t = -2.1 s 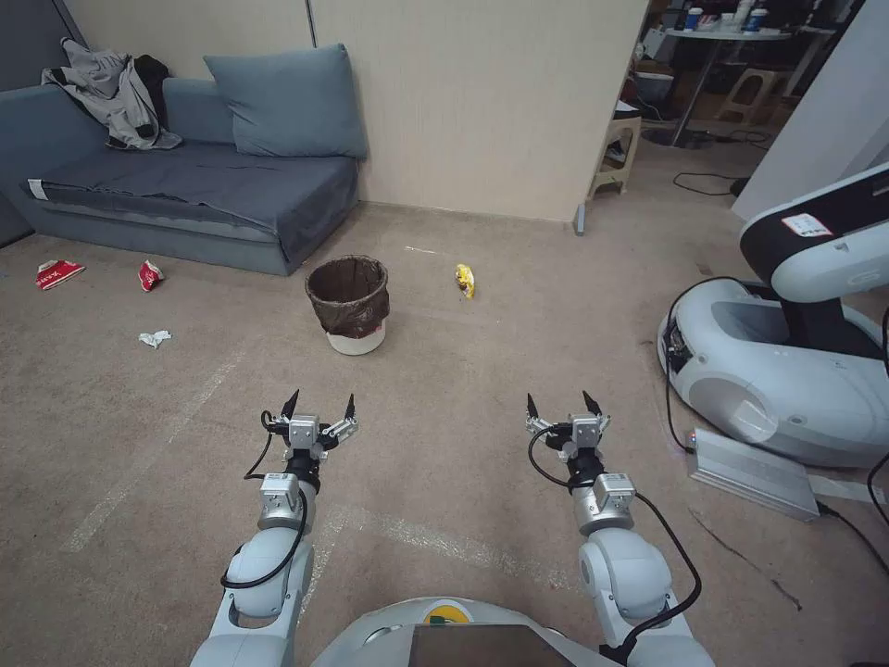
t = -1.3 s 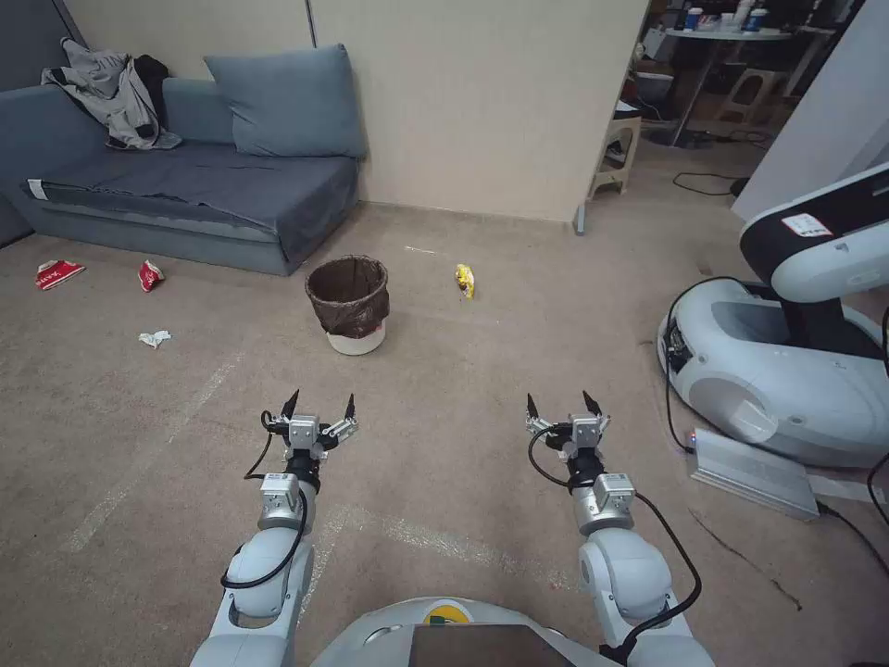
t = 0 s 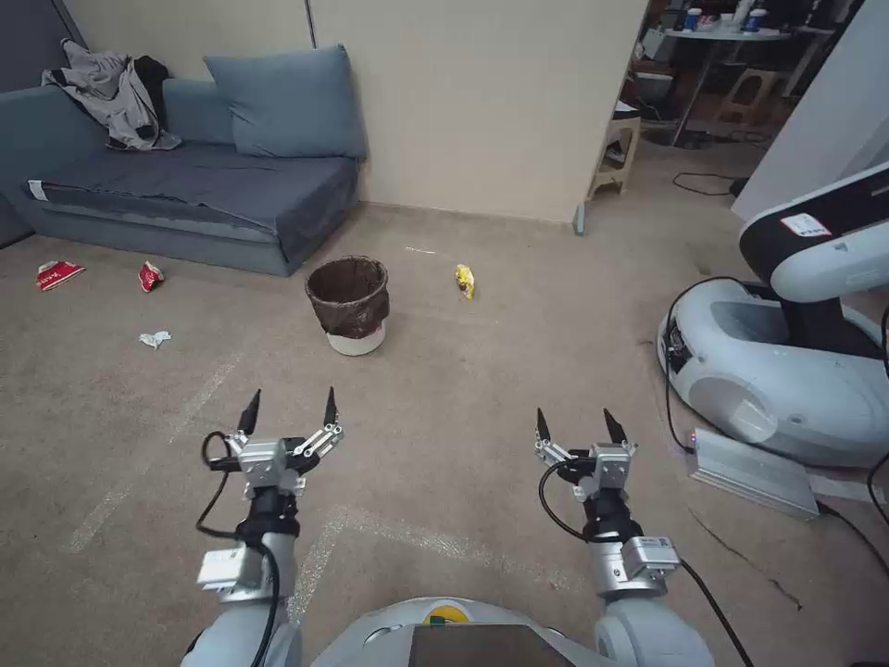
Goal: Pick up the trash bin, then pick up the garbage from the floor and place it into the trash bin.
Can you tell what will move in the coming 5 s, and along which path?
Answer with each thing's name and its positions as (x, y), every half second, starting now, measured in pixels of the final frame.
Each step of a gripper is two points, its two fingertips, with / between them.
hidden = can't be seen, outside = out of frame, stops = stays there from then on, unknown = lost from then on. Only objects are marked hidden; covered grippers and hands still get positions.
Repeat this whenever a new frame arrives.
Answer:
trash bin with dark liner: (349, 303) (349, 303) (349, 303) (349, 303) (349, 303) (348, 308) (345, 317) (342, 327) (338, 340) (333, 358) (326, 377)
yellow snack wrapper: (465, 281) (465, 281) (465, 281) (465, 281) (465, 281) (466, 285) (467, 290) (467, 298) (468, 308) (469, 320) (471, 334)
robot's left gripper: (265, 394)/(335, 389) (253, 397)/(325, 392) (261, 409)/(330, 404) stops

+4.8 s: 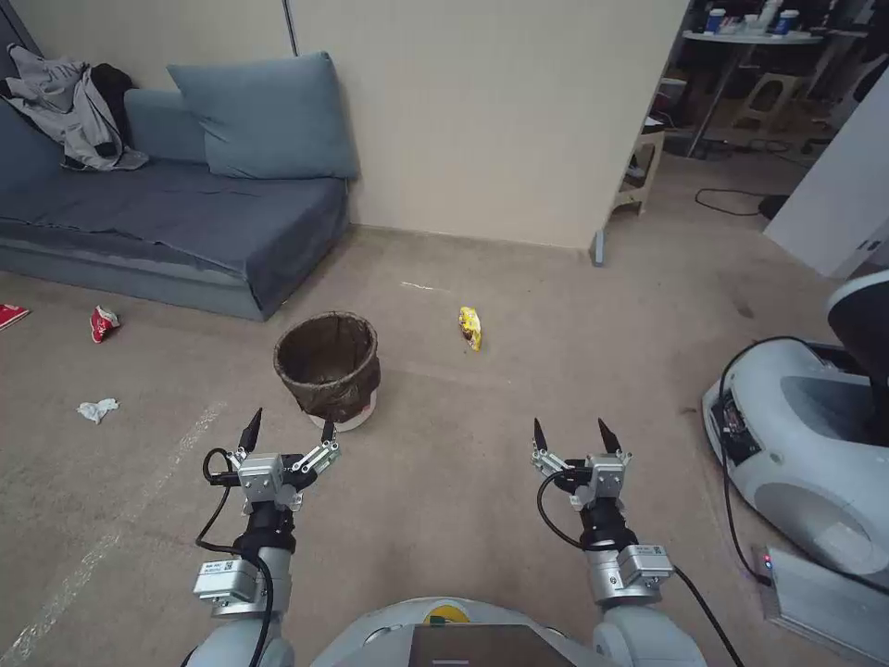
trash bin with dark liner: (329, 368) (322, 390) (314, 416) (307, 443) (304, 463) stops
yellow snack wrapper: (469, 328) (472, 342) (475, 358) (478, 375) (479, 386) stops
robot's left gripper: (264, 412)/(332, 406) (264, 412)/(332, 407) (264, 412)/(332, 406) (264, 412)/(331, 406) (260, 413)/(328, 406) (241, 412)/(308, 404) (244, 419)/(302, 411) (233, 430)/(289, 418) (218, 446)/(275, 432) (220, 457)/(277, 442) (222, 466)/(278, 449)

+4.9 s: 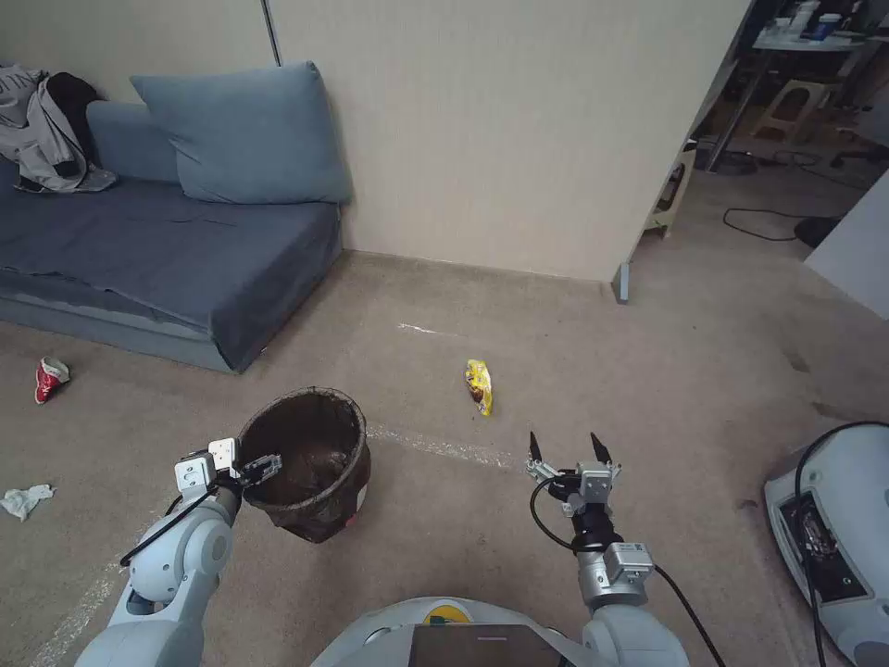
trash bin with dark liner: (304, 463) (304, 463) (300, 465) (306, 469) (313, 453) (323, 422) (331, 406) (329, 414) (338, 422) (340, 425) (342, 428)
robot's left gripper: (221, 463)/(278, 447) (222, 469)/(278, 452) (234, 469)/(268, 458) (250, 464)/(257, 461) (256, 446)/(261, 445) (267, 399)/(268, 399) (264, 384)/(264, 384) (263, 390)/(264, 390) (274, 398)/(275, 398) (278, 401)/(279, 401) (280, 403)/(280, 403)

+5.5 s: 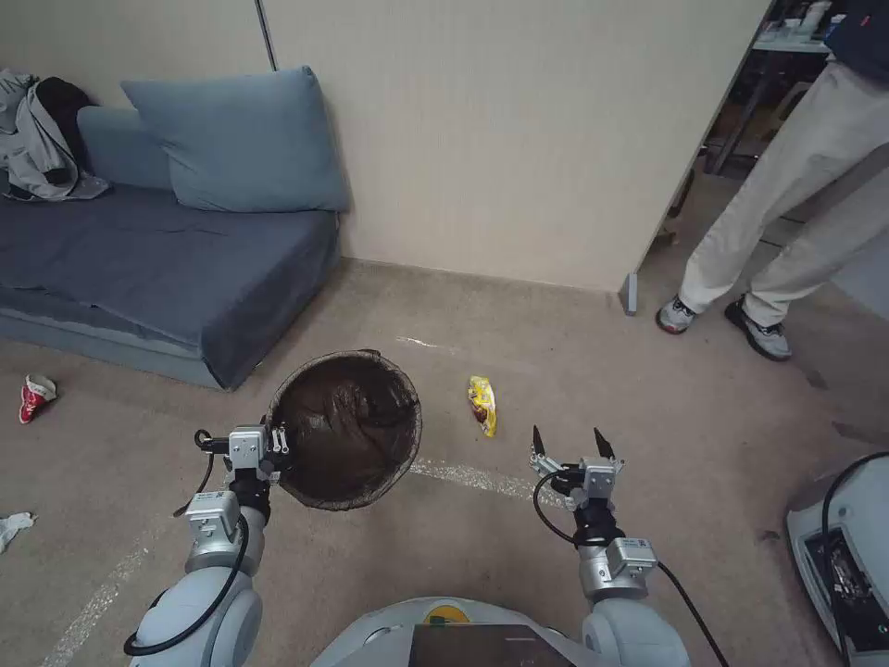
yellow snack wrapper: (482, 406) (484, 419) (486, 434) (488, 452) (490, 469) stops
robot's left gripper: (282, 403)/(282, 403) (283, 403)/(283, 403) (283, 404)/(283, 404) (282, 404)/(283, 404) (283, 403)/(283, 403) (282, 402)/(282, 402) (276, 402)/(277, 402) (270, 406)/(270, 406) (266, 408)/(266, 408) stops
robot's right gripper: (593, 432)/(535, 429) (592, 433)/(535, 430) (591, 434)/(534, 431) (591, 434)/(533, 432) (591, 434)/(533, 432) (583, 431)/(530, 433) (570, 420)/(524, 425) (556, 422)/(516, 429) (532, 433)/(496, 442) (515, 447)/(479, 458) (511, 451)/(476, 460)

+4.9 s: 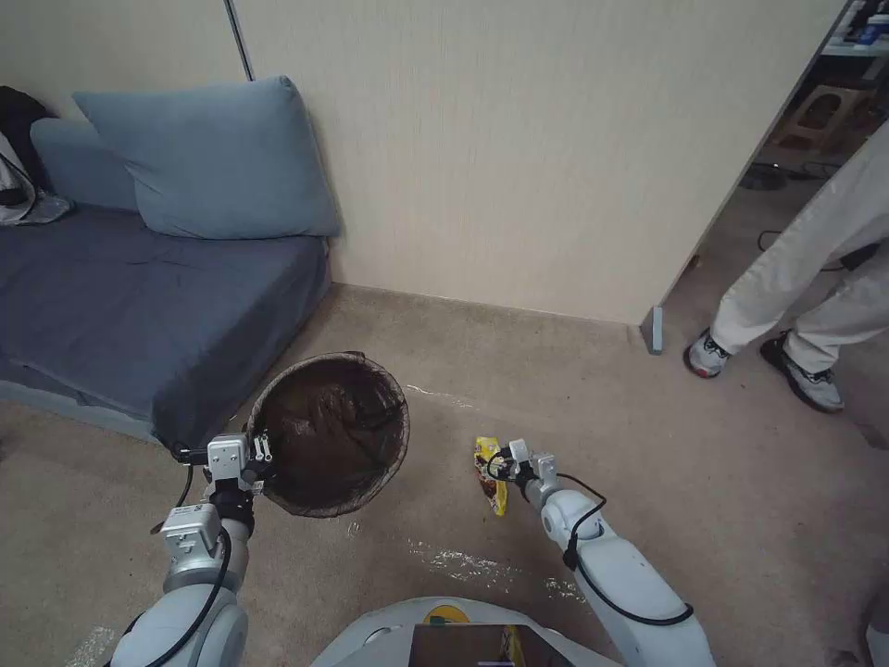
yellow snack wrapper: (490, 475) (490, 475) (488, 476) (486, 476) (488, 455) (491, 422) (492, 375) (468, 348) (416, 356) (369, 383) (366, 407)
robot's right gripper: (512, 449)/(477, 459) (506, 455)/(472, 464) (492, 460)/(476, 464) (484, 462)/(483, 462) (488, 448)/(488, 448) (489, 409)/(489, 409) (489, 346)/(489, 347) (464, 315)/(463, 315) (396, 322)/(395, 322) (352, 355)/(352, 356) (343, 375)/(337, 383)

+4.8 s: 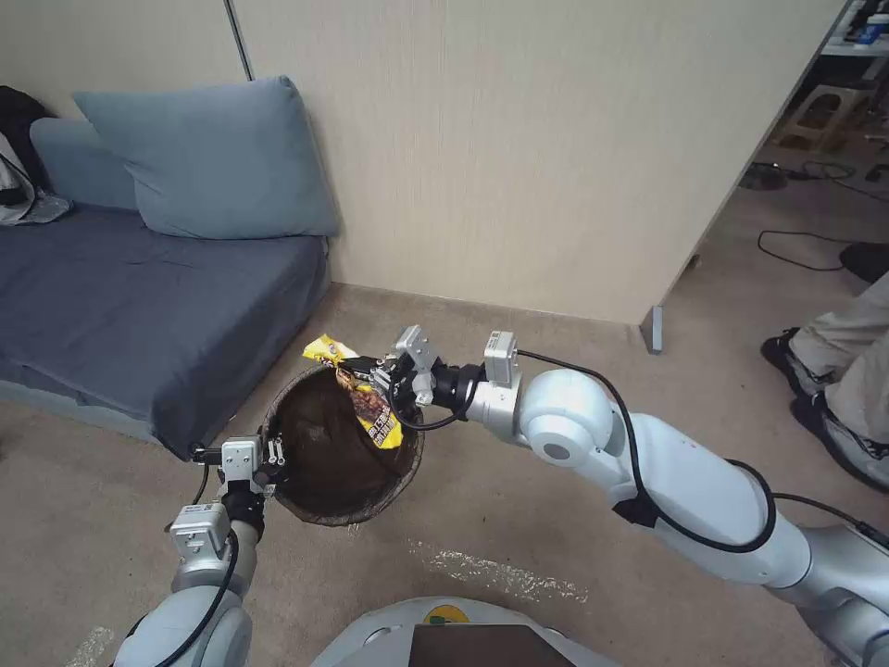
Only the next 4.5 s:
yellow snack wrapper: (361, 395) (372, 423) (365, 430) (358, 438) (356, 434) (354, 431) (354, 428) (360, 432) stops
robot's right gripper: (344, 369)/(344, 369) (343, 373)/(324, 398) (354, 349)/(313, 399) (379, 312)/(335, 358) (465, 311)/(424, 343) (513, 348)/(462, 372) (561, 365)/(501, 379) (600, 388)/(537, 393) (612, 393)/(547, 392) (612, 389)/(547, 389)

